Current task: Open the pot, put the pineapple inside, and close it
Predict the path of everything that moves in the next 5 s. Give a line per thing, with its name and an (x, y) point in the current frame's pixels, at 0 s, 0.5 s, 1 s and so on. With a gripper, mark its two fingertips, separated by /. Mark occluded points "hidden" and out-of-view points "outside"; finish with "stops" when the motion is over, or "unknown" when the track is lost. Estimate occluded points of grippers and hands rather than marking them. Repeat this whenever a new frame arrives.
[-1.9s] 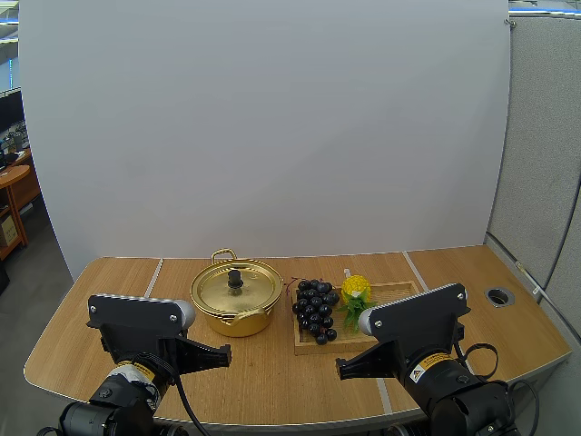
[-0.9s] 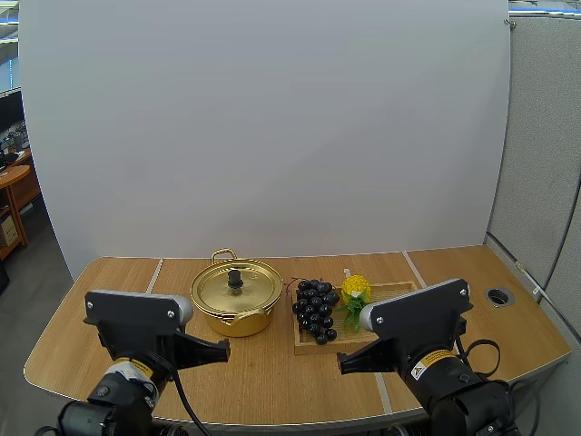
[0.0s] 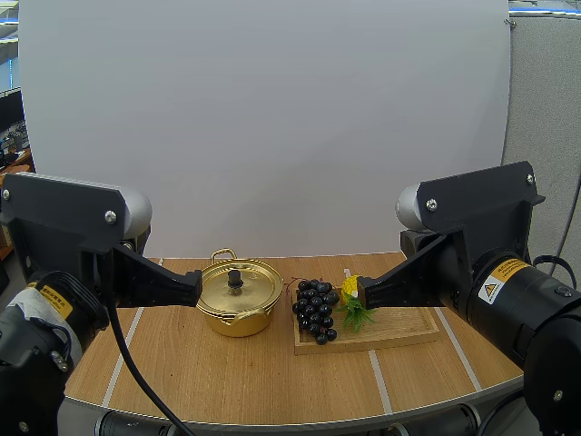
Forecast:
gold pot lid with black knob: (236, 287) (236, 287) (236, 287) (236, 287) (236, 287) (236, 287) (236, 287) (236, 287) (236, 274) (236, 257) (225, 171)
robot's left gripper: (147, 217)/(147, 217) (190, 235)/(190, 235) (209, 237)/(209, 237) (190, 240)/(232, 245) (199, 228)/(237, 246) (222, 229)/(253, 250) (229, 252)/(257, 269) (231, 261)/(258, 278) (237, 265)/(251, 273) (238, 259)/(248, 265) (231, 147)/(244, 154)
robot's right gripper: (410, 237)/(410, 237) (394, 267)/(394, 267) (379, 268)/(379, 268) (351, 278)/(394, 266) (348, 266)/(393, 255) stops

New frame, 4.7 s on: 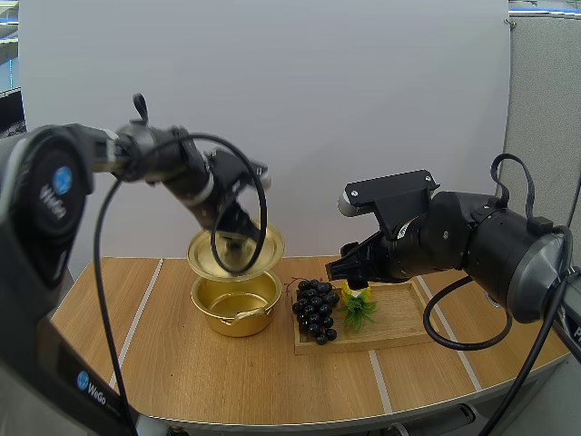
gold pot lid with black knob: (236, 251) (218, 117) (207, 37) hidden hidden hidden hidden hidden hidden hidden hidden
yellow toy pineapple: (357, 300) (357, 300) (357, 300) (357, 300) (357, 300) (357, 300) (357, 300) (357, 300) (357, 300) (359, 298) (354, 284)
robot's left gripper: (238, 226)/(249, 233) (224, 84)/(238, 92) outside outside stops
robot's right gripper: (348, 265)/(393, 254) (348, 265)/(393, 254) (346, 263)/(391, 253) (337, 242)/(381, 236) (323, 227)/(362, 226) (334, 255)/(371, 252) (343, 264)/(380, 264) (340, 275)/(377, 275) (339, 286)/(375, 286) (338, 294)/(374, 295) (341, 277)/(373, 277)

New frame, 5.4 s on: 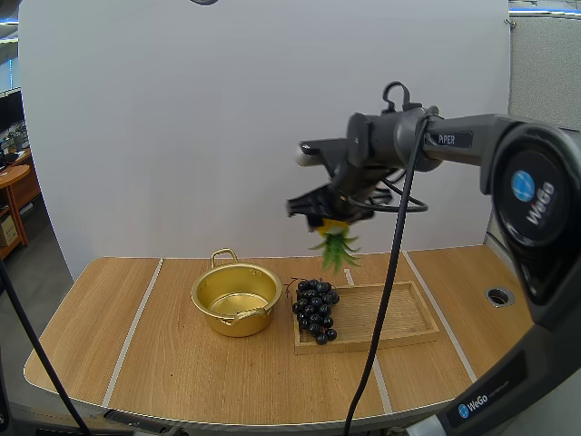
yellow toy pineapple: (334, 235) (261, 225) (241, 267) (239, 286) (236, 290) (235, 294) stops
robot's right gripper: (310, 222)/(344, 217) (232, 212)/(266, 200) (213, 251)/(244, 237) (213, 279)/(241, 265) (214, 294)/(241, 279) (206, 288)/(236, 272) (204, 252)/(238, 237) (220, 183)/(264, 167) (289, 126)/(344, 108) (356, 175)/(413, 153) (356, 287)/(400, 265)

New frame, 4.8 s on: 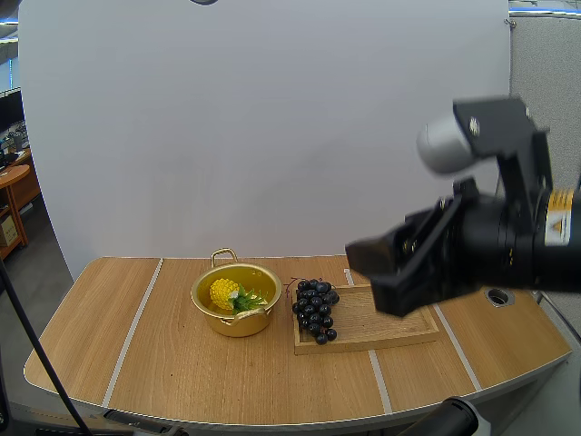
gold pot lid with black knob: hidden hidden hidden hidden (179, 4) (192, 56) (212, 151) (225, 227) (227, 257) (236, 276) (237, 281)
robot's left gripper: outside outside outside outside outside (193, 24)/(208, 31) (217, 122)/(229, 130) (230, 223)/(240, 230) (232, 231)/(242, 239) (240, 252)/(249, 259) (241, 261)/(250, 268)
robot's right gripper: (356, 254)/(412, 227) (365, 305)/(366, 305) (358, 329)/(358, 329) (360, 295)/(360, 295) (362, 298)/(362, 298) (363, 296)/(363, 296) (365, 295)/(365, 295) stops

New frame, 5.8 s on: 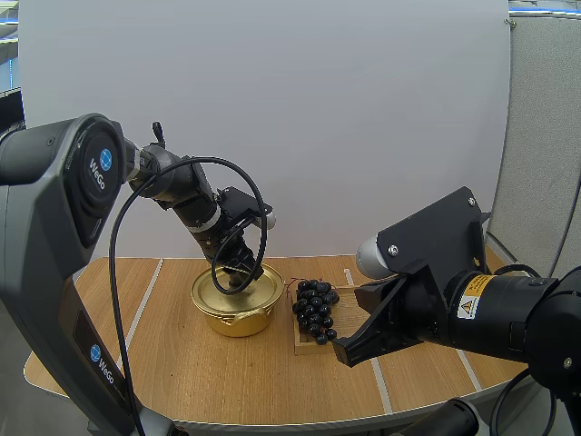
robot's left gripper: (241, 263)/(250, 270) (234, 254)/(260, 271) (221, 149)/(254, 175) (185, 87)/(235, 129) (153, 93)/(217, 141) (150, 208)/(206, 245) (184, 236)/(184, 236) (158, 211)/(158, 211) (174, 267)/(174, 267) (182, 295)/(182, 295) (179, 313)/(179, 313)
robot's right gripper: (365, 291)/(365, 291) (365, 291)/(365, 291) (365, 288)/(365, 288) (365, 288)/(365, 288) (365, 288)/(365, 288) (380, 278)/(380, 278) (399, 237)/(399, 237) (394, 236)/(394, 236) (384, 297)/(384, 297) (383, 323)/(383, 323) (384, 325)/(384, 325)

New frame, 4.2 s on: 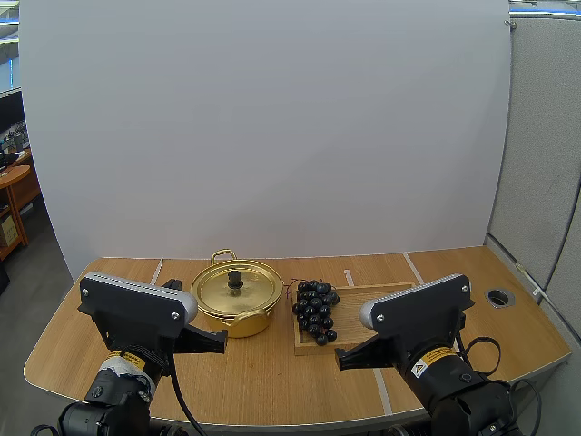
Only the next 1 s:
robot's left gripper: (180, 281)/(180, 281) (177, 300)/(177, 300) (179, 313)/(179, 313)
robot's right gripper: (382, 310)/(382, 310) (384, 324)/(384, 324) (384, 325)/(384, 325)

